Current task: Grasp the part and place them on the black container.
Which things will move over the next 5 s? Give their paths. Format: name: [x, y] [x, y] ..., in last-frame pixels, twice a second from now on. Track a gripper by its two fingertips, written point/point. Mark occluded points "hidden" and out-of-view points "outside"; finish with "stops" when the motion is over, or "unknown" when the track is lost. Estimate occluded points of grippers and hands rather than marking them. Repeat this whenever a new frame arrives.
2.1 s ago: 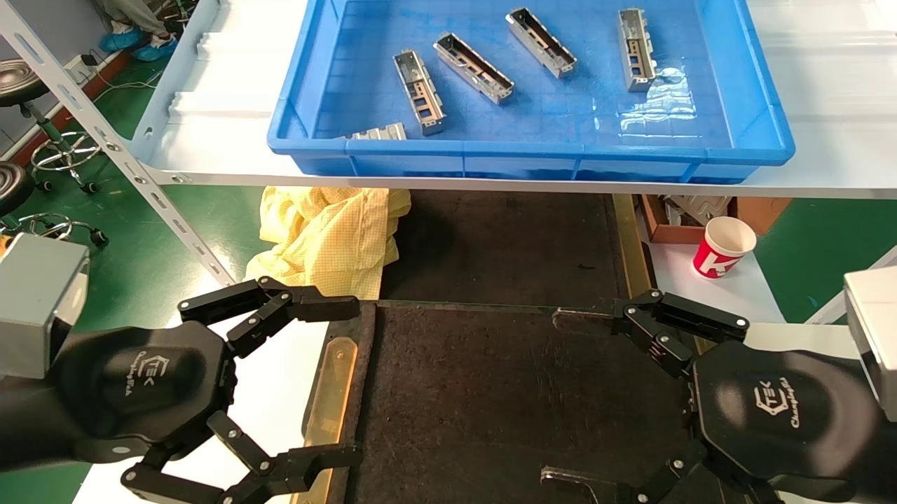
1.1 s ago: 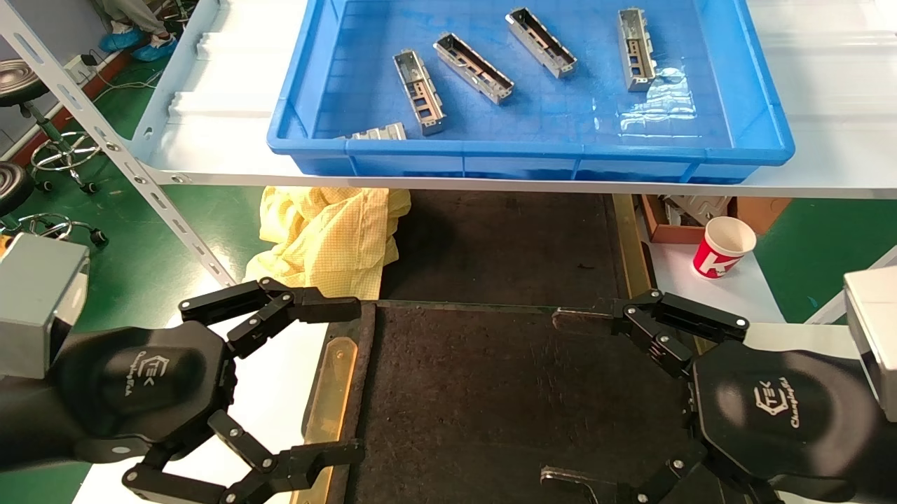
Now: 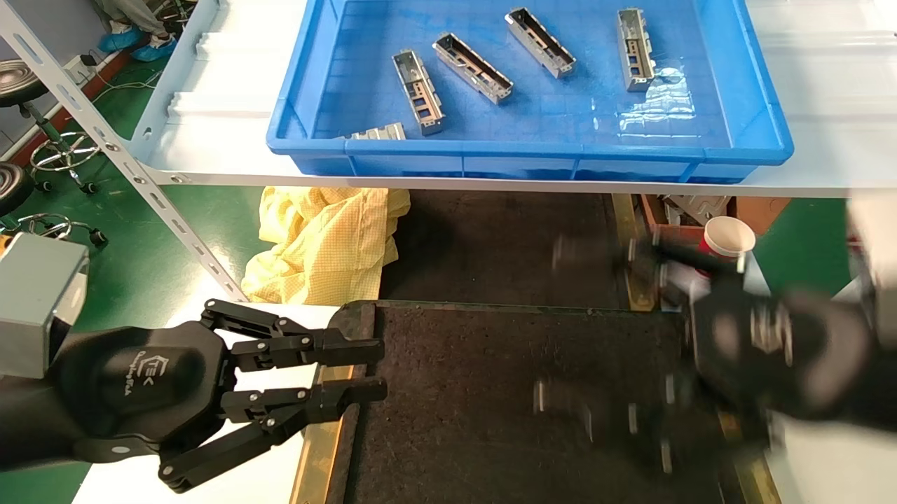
rectangular silver metal part: [636, 49] [636, 49] [636, 49] [637, 49] [637, 51] [638, 52] [639, 54] [626, 51] [603, 36] [557, 117] [511, 199]
left gripper: [383, 350]/[385, 388] [384, 362]/[384, 377] [384, 362]/[384, 377] [380, 353]/[381, 389] [371, 333]/[374, 416] [362, 313]/[367, 443] [357, 307]/[360, 454] stops
right gripper: [555, 255]/[535, 396] [598, 52]/[568, 105] [587, 26]/[579, 32] [590, 29]/[585, 33] [595, 44]/[590, 49] [599, 60]/[595, 65] [618, 65]/[614, 71] [623, 59]/[618, 66] [611, 41]/[606, 49] [572, 123]/[569, 132] [534, 205]/[531, 215]

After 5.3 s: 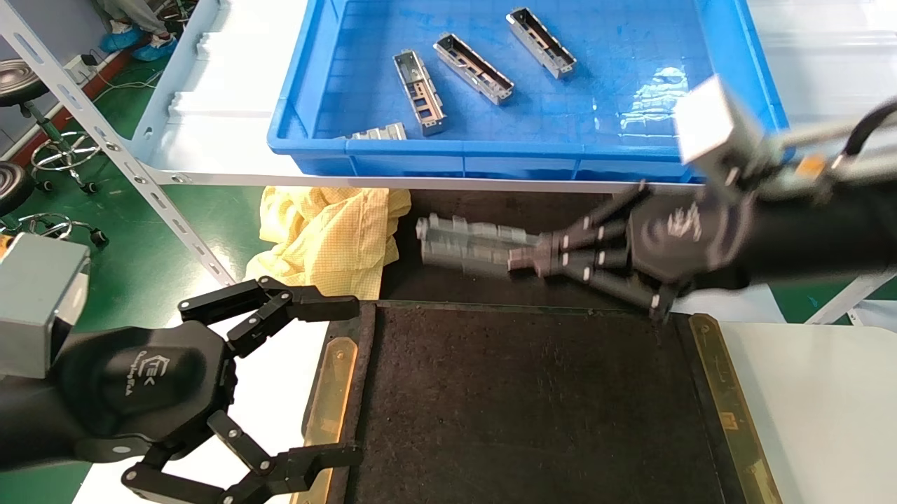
rectangular silver metal part: [484, 248] [462, 281] [440, 314] [418, 347] [409, 358] [416, 361] stops
right gripper: [512, 253]/[509, 265] [484, 285]/[481, 296] [456, 317]/[453, 328] [428, 349]/[425, 360] [420, 358]/[415, 370] [429, 361]/[423, 374] [426, 361]/[421, 375] [422, 364]/[418, 386] [427, 344]/[417, 390] [432, 325]/[416, 393] [443, 307]/[422, 397]

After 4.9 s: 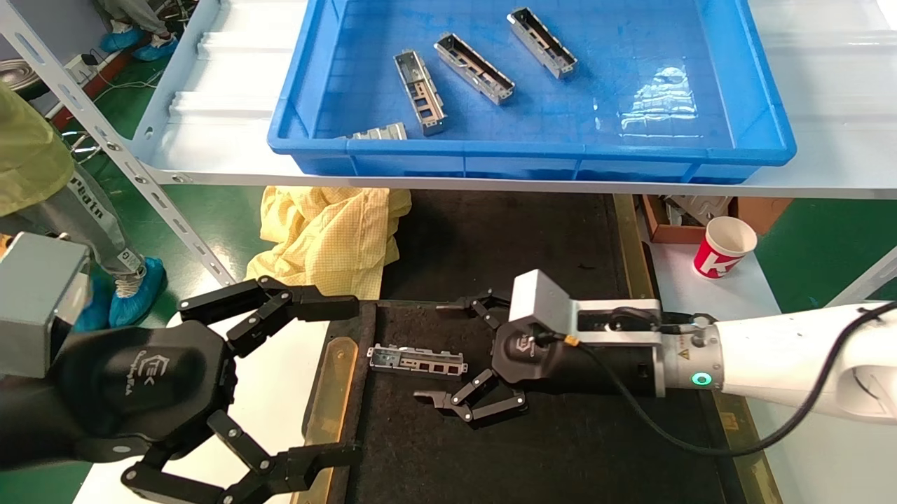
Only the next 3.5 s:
right gripper: [436, 309]/[415, 396] [474, 298]/[451, 399] [512, 287]/[488, 402] [551, 323]/[539, 483] [556, 324]/[545, 487] [554, 321]/[543, 480] stops

